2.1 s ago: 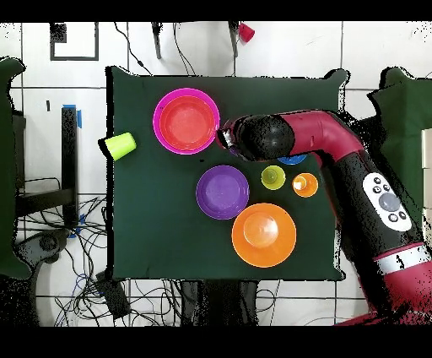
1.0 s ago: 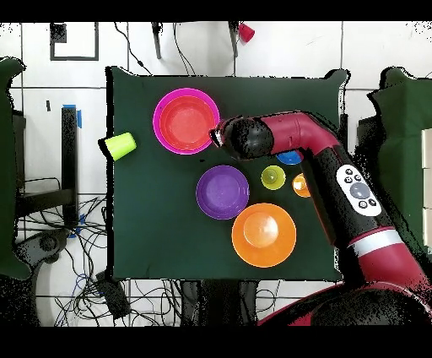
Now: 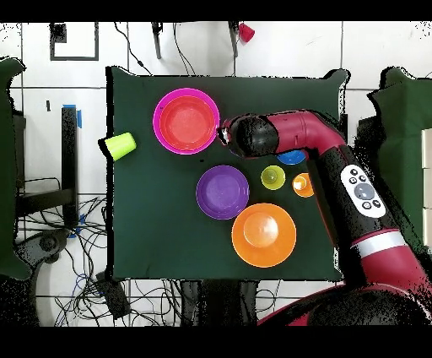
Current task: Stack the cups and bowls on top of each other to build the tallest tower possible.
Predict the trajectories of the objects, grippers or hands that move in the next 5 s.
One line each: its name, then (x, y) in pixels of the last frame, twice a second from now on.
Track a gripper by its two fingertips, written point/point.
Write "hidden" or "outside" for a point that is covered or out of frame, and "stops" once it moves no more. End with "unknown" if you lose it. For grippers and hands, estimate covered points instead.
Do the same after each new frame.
gripper: (225, 128)/(237, 122) (225, 128)/(237, 122) (230, 126)/(242, 121) (251, 125)/(264, 120) (259, 128)/(272, 123) (257, 129)/(270, 124) (252, 137)/(264, 132) (248, 142)/(260, 137) (244, 143)/(256, 138) (233, 147)/(245, 141) (225, 146)/(236, 141)

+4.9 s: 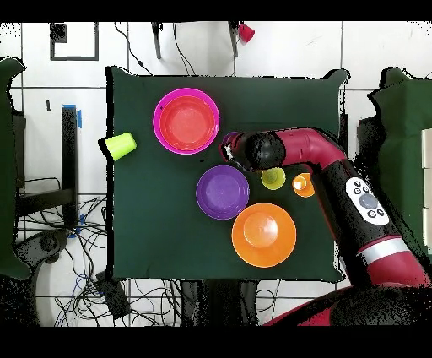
purple cup: (235, 143) (232, 141) (234, 138) (235, 137) (239, 132) (244, 132) (246, 141) (247, 145) (249, 148) stops
gripper: (226, 146)/(237, 141) (223, 142)/(235, 137) (225, 138)/(236, 133) (226, 137)/(237, 132) (230, 131)/(242, 127) (238, 133)/(250, 129) (240, 132)/(252, 128) (240, 135)/(252, 131) (240, 142)/(252, 137) (240, 143)/(252, 138) (242, 140)/(254, 135)

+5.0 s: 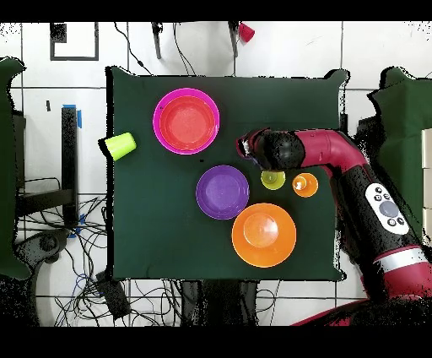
purple cup: (252, 149) (243, 149) (244, 149) (244, 149) (244, 149) (243, 149) (240, 150) (234, 150) (216, 146) (195, 138) (172, 135)
gripper: (242, 140)/(254, 135) (244, 139)/(256, 134) (244, 141)/(256, 135) (249, 142)/(260, 136) (247, 148)/(258, 142) (243, 149)/(253, 142) (248, 145)/(248, 145) (242, 144)/(242, 144) (224, 140)/(224, 140) (212, 132)/(212, 132) (186, 126)/(186, 126)

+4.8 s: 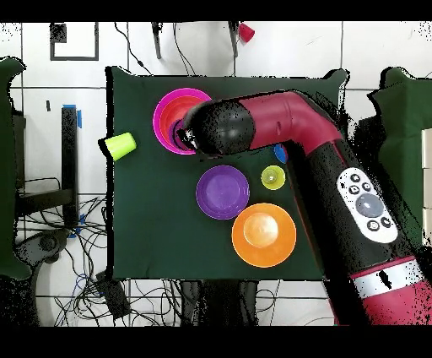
purple cup: (184, 134) (160, 136) hidden (167, 142) (173, 147) (176, 146) (178, 140) (177, 137) (172, 132) (167, 126) (170, 121)
gripper: (196, 127)/(196, 127) (174, 126)/(174, 126) (177, 125)/(177, 125) (183, 133)/(183, 133) (186, 140)/(186, 140) (187, 141)/(187, 141) (188, 135)/(188, 135) (186, 131)/(186, 131) (180, 126)/(180, 126) (177, 119)/(177, 119) (180, 114)/(180, 114)

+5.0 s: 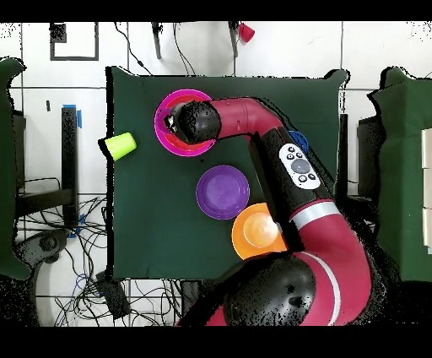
purple cup: (170, 121) (173, 115) (177, 112) (178, 114) (178, 115) (178, 118) (179, 120) (179, 120) (180, 120) (181, 120) (186, 121)
gripper: (179, 115)/(179, 115) (182, 111)/(182, 111) (188, 105)/(188, 105) (188, 109)/(188, 109) (188, 111)/(188, 111) (188, 113)/(188, 113) (187, 118)/(187, 118) (188, 117)/(188, 117) (189, 117)/(189, 117) stops

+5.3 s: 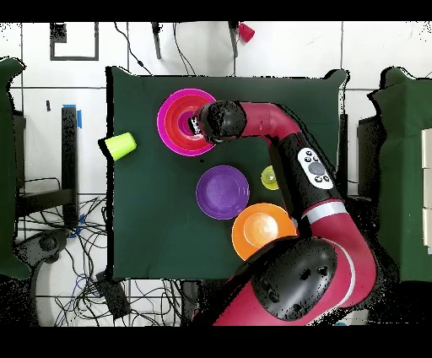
purple cup: (190, 123) (195, 125) (195, 126) (196, 126) (195, 126) (192, 126) (186, 128) (185, 128) (185, 126) (185, 118) (185, 111)
gripper: (197, 119)/(197, 119) (205, 122)/(205, 122) (205, 123)/(205, 123) (205, 124)/(205, 124) (205, 124)/(205, 124) (202, 123)/(202, 123) (197, 125)/(197, 125) (195, 126)/(195, 126) (195, 124)/(195, 124) (195, 115)/(195, 115) (194, 110)/(194, 110)

